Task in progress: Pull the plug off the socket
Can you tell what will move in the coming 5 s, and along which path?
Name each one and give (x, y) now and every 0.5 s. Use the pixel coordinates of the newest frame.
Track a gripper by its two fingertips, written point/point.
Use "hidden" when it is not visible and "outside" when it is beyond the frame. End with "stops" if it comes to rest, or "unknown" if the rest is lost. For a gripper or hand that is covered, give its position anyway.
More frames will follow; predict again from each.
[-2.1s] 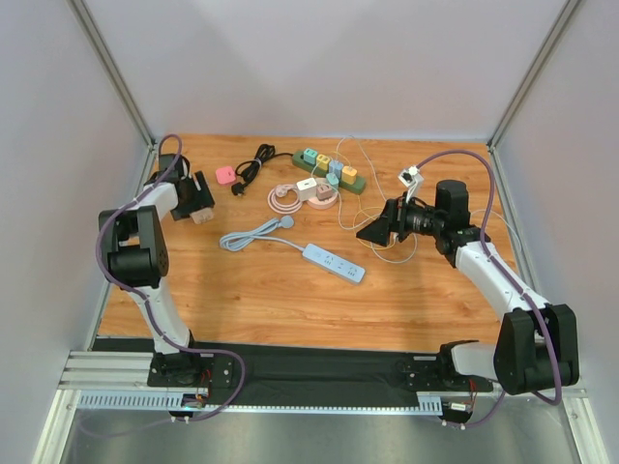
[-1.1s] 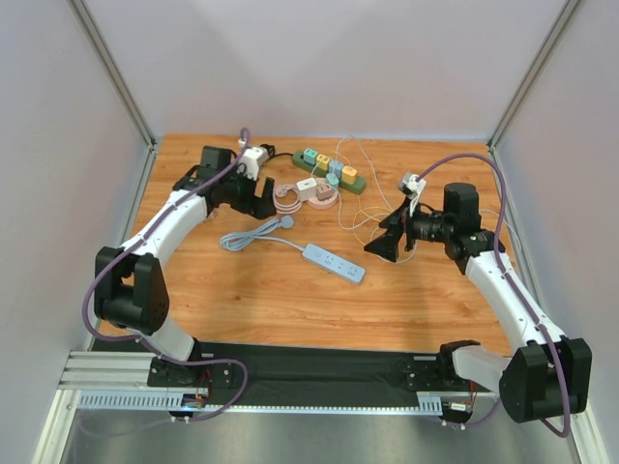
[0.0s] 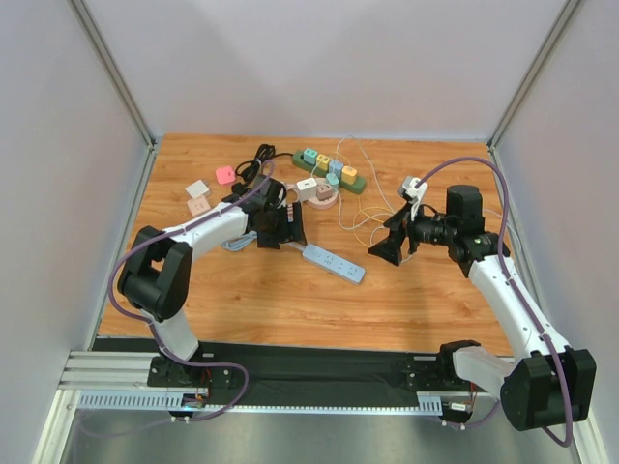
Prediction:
light blue power strip: (334, 263) (334, 263) (334, 263) (331, 267) (318, 280) (283, 289) (257, 291) (249, 292) stops
robot's left gripper: (281, 247)/(306, 242) (276, 248)/(293, 236) (278, 247)/(291, 238) (285, 245)/(288, 243) (280, 250)/(280, 250) (241, 271)/(241, 271) (196, 274)/(197, 272) (187, 277)/(199, 256) (215, 226)/(231, 210) (252, 193)/(267, 181) (273, 183)/(296, 194)

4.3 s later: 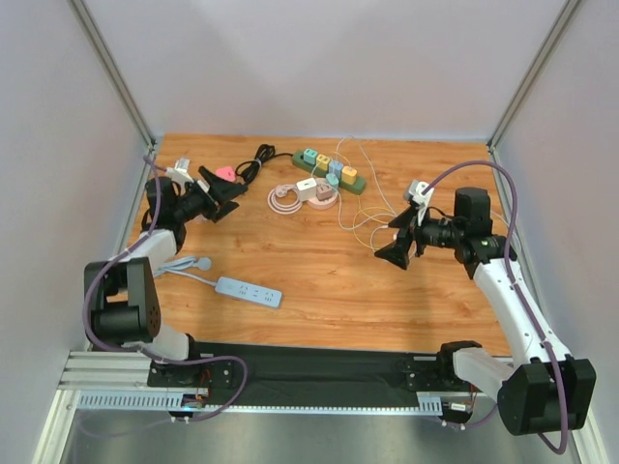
round pink socket: (322, 197) (322, 197) (322, 197) (322, 197) (324, 206) (326, 221) (329, 237) (334, 255) (340, 258) (341, 259) (341, 263)
small dusty pink plug: (324, 191) (324, 191) (324, 191) (324, 191) (326, 200) (329, 216) (332, 232) (337, 248) hidden hidden (345, 259)
teal plug: (332, 180) (332, 180) (332, 180) (332, 180) (333, 189) (337, 204) (340, 219) (343, 235) (345, 236) (346, 237) hidden
robot's left gripper: (238, 203)/(246, 187) (268, 179)/(292, 184) (280, 172)/(300, 188) (294, 178)/(309, 194) (303, 186)/(312, 195) (313, 191)/(319, 198) (313, 223)/(318, 232) (314, 248)/(320, 256) (321, 255)/(329, 262) (322, 258)/(331, 264) (323, 261)/(331, 268)
robot's right gripper: (374, 252)/(387, 225) (378, 245)/(391, 217) (377, 254)/(389, 229) (377, 255)/(389, 229) (376, 255)/(389, 229) (377, 255)/(389, 229) (372, 253)/(384, 232) (354, 253)/(357, 251) (338, 255)/(338, 255) (341, 255)/(341, 255) (344, 252)/(344, 252)

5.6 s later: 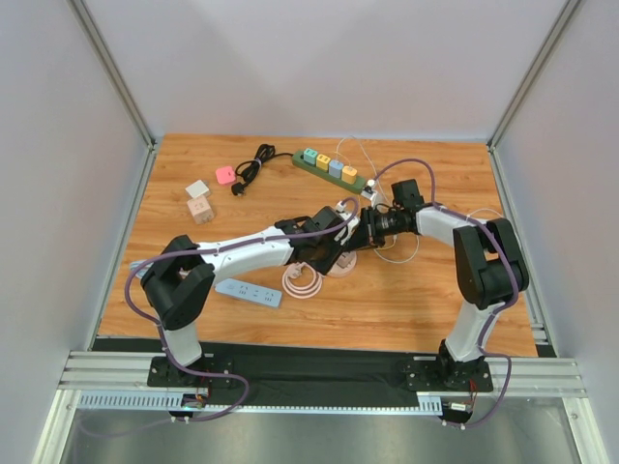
round pink socket: (339, 264) (339, 263) (326, 256) (335, 249) (339, 252) (339, 254) (339, 255) (341, 255) (347, 250) (351, 247) (355, 245)
white cube plug: hidden hidden hidden hidden (324, 247) (324, 247) hidden hidden hidden (341, 253) (347, 254)
small dusty pink plug: (344, 259) (344, 258) (329, 249) (337, 238) (341, 241) (342, 246) (343, 247) (345, 248) (349, 241) (352, 236) (355, 235)
teal plug: hidden hidden (327, 232) (334, 224) (340, 227) (342, 231) (344, 233) (346, 234) (344, 229) stops
robot's left gripper: (320, 261)/(329, 268) (321, 261)/(330, 267) (308, 257)/(318, 260) (317, 250)/(327, 253) (321, 252)/(331, 255) (322, 254)/(330, 259) (324, 255)/(332, 259) (322, 257)/(329, 263) (328, 258)/(338, 258) (338, 256)/(347, 253) (345, 257)/(354, 253)
robot's right gripper: (345, 250)/(345, 250) (346, 248)/(348, 248) (352, 248)/(360, 249) (348, 251)/(356, 257) (347, 253)/(354, 259) (348, 258)/(350, 261) (352, 255)/(355, 258) (352, 260)/(355, 262) (350, 254)/(358, 258) (353, 254)/(359, 257) (360, 250)/(365, 253)

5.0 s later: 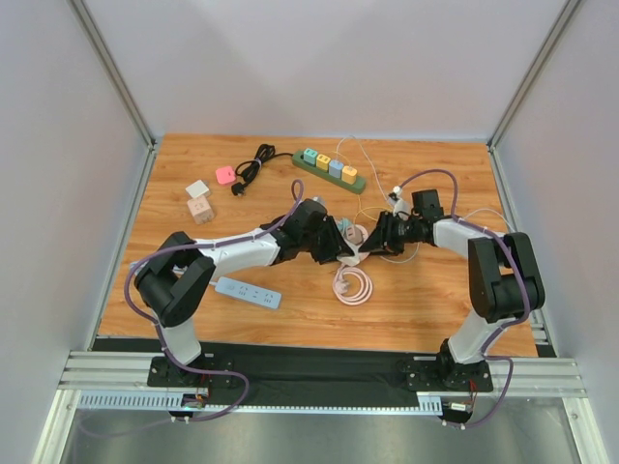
white cube plug: (347, 254) (349, 255) (350, 255) (349, 255) (348, 256) (348, 257) (348, 257) (333, 250) (317, 243) (265, 236) (221, 229)
robot's left gripper: (345, 257)/(354, 253) (346, 262)/(356, 260) (346, 262)/(355, 259) (350, 259)/(360, 257) (342, 263)/(351, 261) (352, 260)/(362, 258) (343, 265)/(351, 263) (354, 259)/(365, 259) (328, 261)/(337, 261) (256, 242)/(266, 239) (215, 242)/(223, 234)
robot's right gripper: (361, 250)/(366, 252) (363, 254)/(368, 256) (363, 253)/(368, 256) (366, 252)/(370, 254) (362, 254)/(367, 257) (368, 252)/(373, 255) (363, 256)/(367, 258) (370, 252)/(375, 254) (378, 253)/(378, 253) (368, 240)/(379, 243) (367, 234)/(379, 234)

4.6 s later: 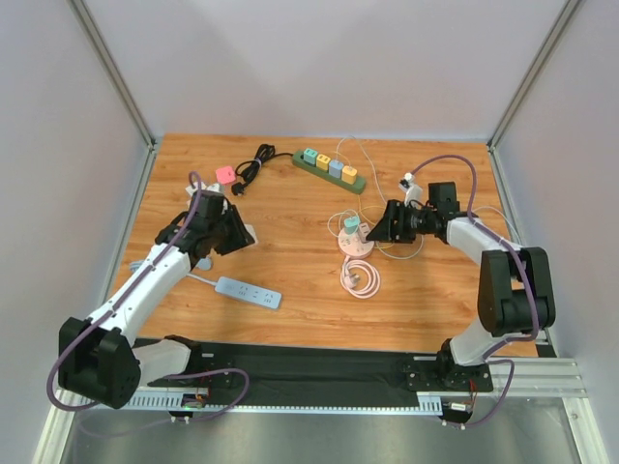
round pink socket: (356, 244) (356, 244) (356, 244) (356, 244) (356, 244) (356, 244) (357, 244) (356, 247) (351, 251) (347, 253) (341, 254)
white cube plug: (247, 235) (215, 227) (189, 221) hidden hidden hidden (189, 218) stops
small dusty pink plug: (365, 233) (365, 233) (365, 233) hidden hidden hidden hidden hidden (360, 241) (356, 243) (353, 244)
teal plug: (351, 224) (351, 224) (351, 224) (351, 224) (351, 224) (351, 224) (351, 226) (348, 230) (345, 233) stops
robot's left gripper: (242, 244)/(252, 239) (208, 236)/(216, 228) (185, 226)/(192, 216) (176, 227)/(196, 205) (211, 214)/(231, 199) (255, 242)/(274, 235) (280, 260)/(296, 253) (307, 269)/(320, 262) (325, 267)/(333, 262) (332, 259)/(340, 255) (334, 256)/(342, 251)
robot's right gripper: (367, 237)/(379, 239) (367, 234)/(379, 234) (371, 232)/(383, 230) (374, 229)/(386, 227) (372, 237)/(387, 227) (360, 240)/(378, 227) (360, 236)/(373, 227) (360, 233)/(366, 229) (354, 237)/(360, 234) (350, 240)/(355, 238) (349, 242)/(354, 240)

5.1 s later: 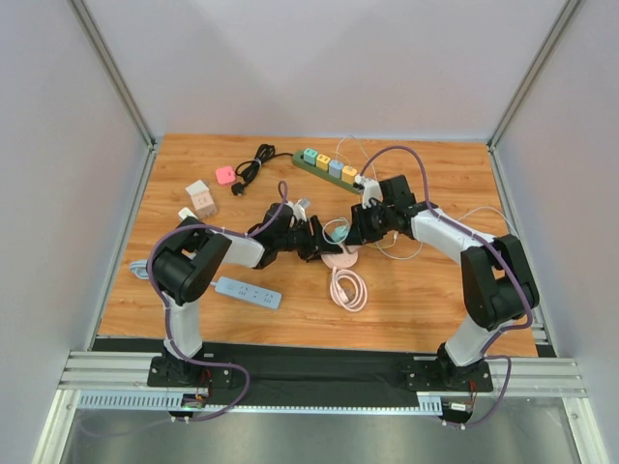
small dusty pink plug: (352, 245) (353, 244) (353, 246) (351, 246) (362, 241) (368, 237) (368, 237) (364, 236) (361, 235) hidden hidden
teal plug: (339, 233) (340, 232) (340, 236) (339, 236) (336, 234) (334, 232) (328, 233) (326, 235) (326, 235) hidden hidden
robot's left gripper: (334, 255)/(342, 250) (337, 253)/(342, 249) (336, 256)/(341, 252) (334, 256)/(340, 252) (332, 253)/(337, 250) (329, 252)/(335, 248) (306, 245)/(323, 241) (262, 241)/(290, 242) (253, 217)/(284, 226) (306, 228)/(320, 262) (325, 233)/(334, 268)
robot's right gripper: (347, 242)/(353, 240) (349, 241)/(354, 239) (350, 245)/(356, 242) (347, 246)/(352, 243) (358, 237)/(363, 235) (363, 232)/(368, 231) (364, 231)/(369, 230) (359, 231)/(363, 229) (354, 231)/(358, 229) (342, 236)/(344, 235) (333, 244)/(334, 243)

